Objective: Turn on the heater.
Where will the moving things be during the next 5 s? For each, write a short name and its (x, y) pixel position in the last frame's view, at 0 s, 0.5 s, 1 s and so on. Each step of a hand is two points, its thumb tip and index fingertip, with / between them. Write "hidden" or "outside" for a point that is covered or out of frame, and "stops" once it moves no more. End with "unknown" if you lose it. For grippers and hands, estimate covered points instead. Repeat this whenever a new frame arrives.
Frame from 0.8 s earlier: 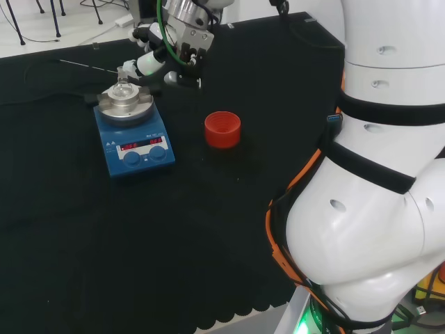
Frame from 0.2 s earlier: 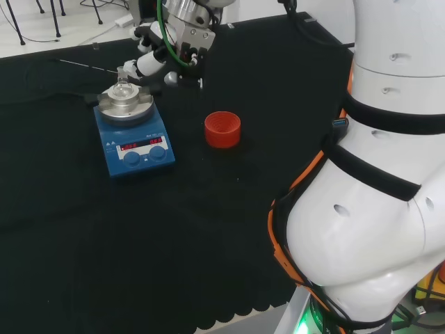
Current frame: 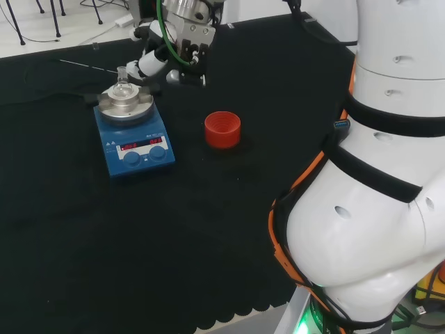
white and black robot hand: (130, 70)/(133, 36) (152, 83)/(141, 54) (160, 91)/(138, 68) (158, 110)/(132, 91) (156, 130)/(126, 114) (152, 144)/(121, 132) (158, 147)/(127, 138) (161, 148)/(131, 140) (160, 151)/(132, 144) (160, 154)/(133, 148) (160, 155)/(133, 149)

